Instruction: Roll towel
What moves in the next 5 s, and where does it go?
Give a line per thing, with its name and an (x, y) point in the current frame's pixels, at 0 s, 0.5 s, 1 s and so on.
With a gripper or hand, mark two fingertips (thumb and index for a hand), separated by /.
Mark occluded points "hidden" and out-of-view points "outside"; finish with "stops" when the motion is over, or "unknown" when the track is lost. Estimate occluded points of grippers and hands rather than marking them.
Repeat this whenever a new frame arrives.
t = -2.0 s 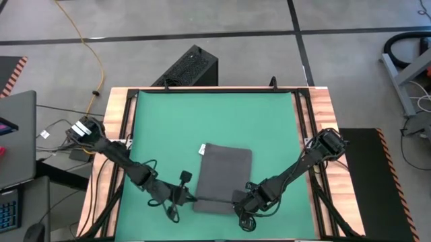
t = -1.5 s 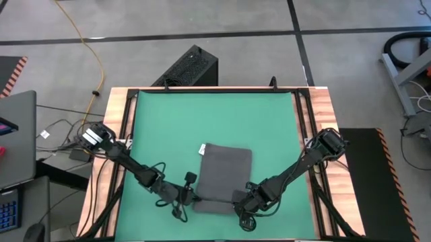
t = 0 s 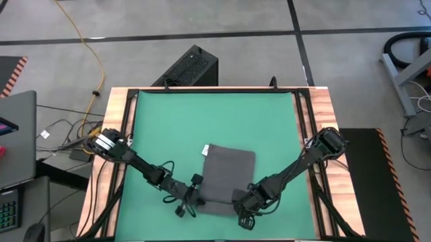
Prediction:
gray towel: (225, 181) (225, 182) (225, 184) (226, 185) (226, 183) (225, 183) (226, 184) (226, 190) (227, 195) (227, 195) (224, 192)
robot's left gripper: (203, 203)/(203, 203) (201, 205)/(201, 205) (197, 211)/(197, 211) (197, 212)/(197, 212) (200, 198)/(200, 198) (214, 172)/(214, 172) (221, 168)/(221, 168) (215, 173)/(215, 173) (212, 178)/(212, 178) (212, 179)/(212, 179) (209, 174)/(209, 174)
robot's right gripper: (243, 214)/(243, 213) (244, 218)/(244, 217) (243, 213)/(244, 213) (243, 213)/(243, 212) (242, 211)/(242, 211) (240, 210)/(241, 209) (240, 211)/(241, 210) (246, 214)/(246, 214) (249, 215)/(249, 214) (253, 220)/(253, 219) (251, 212)/(251, 212)

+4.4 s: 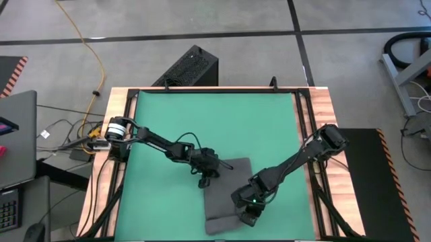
gray towel: (228, 195) (224, 193) (223, 191) (222, 189) (221, 187) (219, 185) (217, 184) (214, 182) stops
robot's left gripper: (212, 179)/(212, 179) (209, 174)/(209, 174) (207, 170)/(207, 170) (207, 170)/(207, 170) (205, 170)/(205, 170) (206, 165)/(206, 165) (205, 187)/(205, 187) (200, 212)/(199, 213) (202, 212)/(196, 218) (204, 213)/(199, 218) (204, 215)/(199, 221)
robot's right gripper: (253, 220)/(253, 219) (252, 214)/(252, 213) (251, 206)/(251, 205) (246, 201)/(247, 201) (249, 203)/(250, 203) (245, 198)/(245, 197) (243, 196)/(244, 195) (240, 195)/(241, 195) stops

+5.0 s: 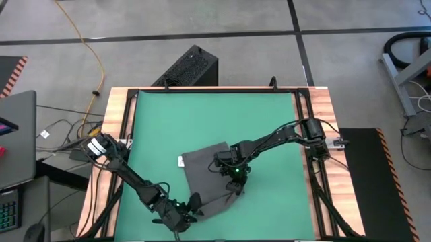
gray towel: (213, 181) (212, 180) (212, 178) (210, 177) (209, 176) (207, 174) (204, 172) (203, 171) (203, 170) (203, 169) (199, 162)
robot's left gripper: (204, 215)/(199, 221) (205, 211)/(201, 217) (199, 212)/(199, 212) (197, 209)/(197, 209) (196, 202)/(196, 203) (196, 202)/(196, 202) (192, 198)/(192, 198) (191, 198)/(191, 198) (191, 199)/(191, 199) (191, 200)/(191, 200) (185, 186)/(185, 186)
robot's right gripper: (237, 195)/(237, 194) (237, 194)/(237, 194) (237, 194)/(237, 194) (238, 196)/(238, 195) (237, 195)/(237, 194) (234, 189)/(235, 189) (232, 184)/(232, 184) (229, 176)/(229, 176) (231, 175)/(231, 175) (230, 174)/(231, 173) (228, 173)/(229, 173)

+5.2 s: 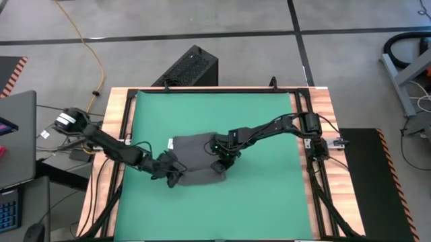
gray towel: (198, 159) (196, 160) (194, 161) (194, 161) (194, 161) (194, 161) (192, 162) stops
robot's left gripper: (178, 175)/(178, 175) (176, 183)/(176, 183) (176, 176)/(176, 177) (176, 177)/(176, 177) (176, 176)/(176, 176) (177, 176)/(177, 176) (177, 178)/(177, 179) (172, 187)/(172, 188) (168, 188)/(167, 193) (180, 186)/(179, 187) (187, 185)/(187, 185)
robot's right gripper: (224, 172)/(225, 171) (220, 171)/(221, 170) (213, 163)/(215, 158) (207, 176)/(206, 171) (205, 179)/(203, 169) (207, 176)/(205, 168) (212, 178)/(212, 174) (212, 173)/(212, 172) stops

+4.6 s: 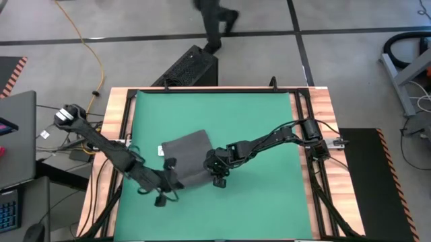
human hand: outside outside (256, 7)/(252, 12) (398, 20)/(398, 28) outside outside outside outside outside outside outside
robot's left gripper: (184, 187)/(183, 188) (186, 184)/(186, 184) (180, 183)/(180, 183) (174, 182)/(174, 182) stops
robot's right gripper: (214, 172)/(214, 172) (214, 172)/(214, 172) (214, 173)/(214, 172) (213, 173)/(214, 170) (210, 163)/(211, 157) (206, 171)/(206, 170) (208, 166)/(208, 166) (209, 167)/(209, 166) (211, 166)/(211, 165) (212, 165)/(212, 163) (211, 158)/(212, 153)

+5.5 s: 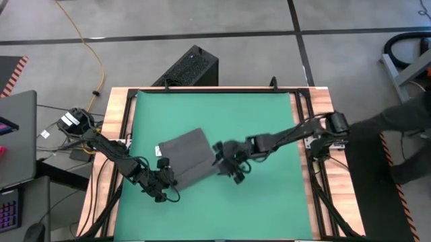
gray towel: (187, 159) (187, 159) (187, 159) (189, 162) (197, 169) (201, 166) (202, 167) (204, 170) (202, 172) (202, 170) (203, 166)
robot's left gripper: (171, 182)/(171, 182) (172, 182)/(172, 182) (172, 182)/(172, 182) (174, 184)/(174, 184) (175, 198)/(175, 198) (182, 194)/(182, 194) (192, 181)/(192, 181) (190, 191)/(190, 191) (192, 200)/(192, 200) (193, 201)/(193, 201) (191, 196)/(191, 196)
robot's right gripper: (215, 172)/(210, 163) (214, 175)/(208, 165) (215, 165)/(211, 155) (216, 164)/(216, 163) (223, 174)/(223, 174) (227, 170)/(227, 170) (227, 172)/(227, 171) (228, 174)/(228, 174) (230, 170)/(231, 169) (227, 166)/(228, 165) (227, 164)/(227, 163)

